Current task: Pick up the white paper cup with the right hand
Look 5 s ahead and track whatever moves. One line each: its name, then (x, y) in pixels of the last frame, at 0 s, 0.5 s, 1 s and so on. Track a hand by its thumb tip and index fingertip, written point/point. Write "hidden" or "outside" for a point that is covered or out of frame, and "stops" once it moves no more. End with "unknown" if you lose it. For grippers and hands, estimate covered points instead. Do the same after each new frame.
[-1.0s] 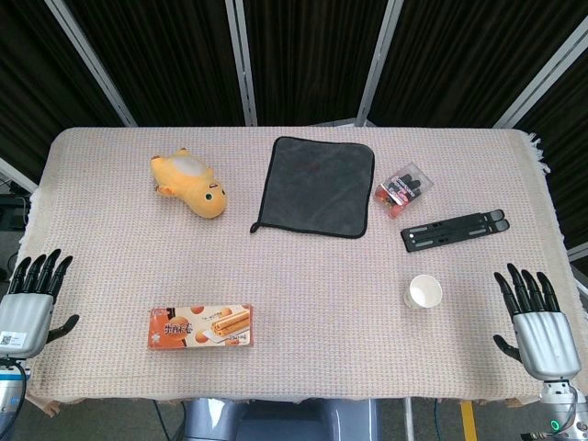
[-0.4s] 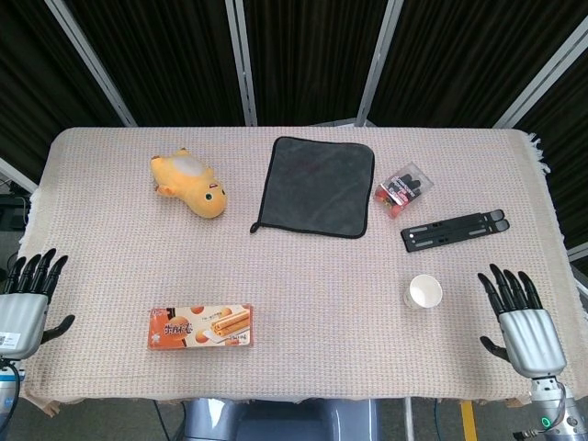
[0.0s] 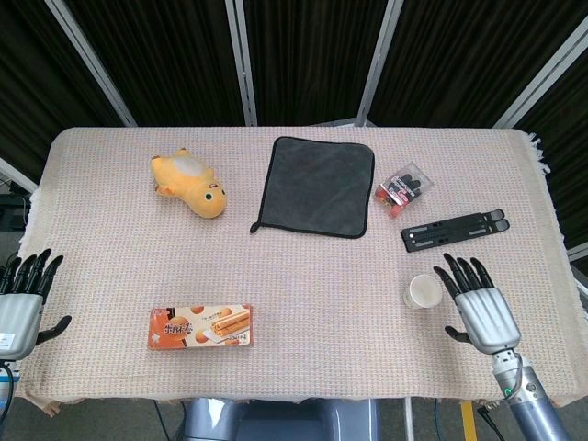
white paper cup: (423, 292) (423, 292) (422, 293) (417, 297) (404, 289) (413, 285) (426, 279) (429, 278) (428, 278) (426, 281) (397, 289)
right robot hand: (447, 328)/(435, 267) (424, 320)/(408, 263) (423, 314)/(412, 267) (418, 311)/(414, 283) (405, 303)/(403, 277) (414, 297)/(415, 273) (434, 294)/(432, 248) (427, 295)/(421, 252) (424, 294)/(418, 258) (421, 294)/(417, 263) (390, 301)/(393, 274)

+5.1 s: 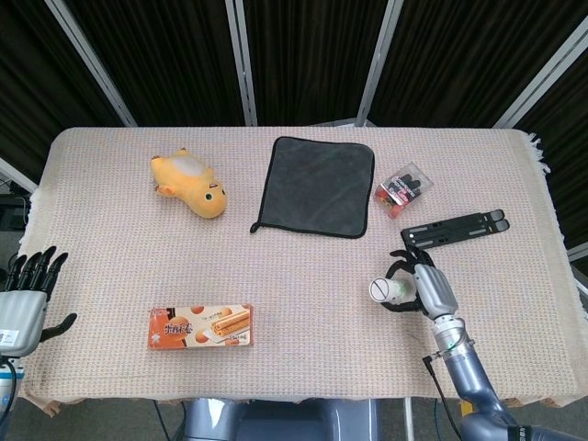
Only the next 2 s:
white paper cup: (390, 290) (400, 281) (410, 283) (421, 286) (422, 287)
right robot hand: (382, 303)/(387, 277) (390, 291)/(400, 267) (401, 293)/(412, 269) (417, 297)/(425, 267) (436, 304)/(450, 249)

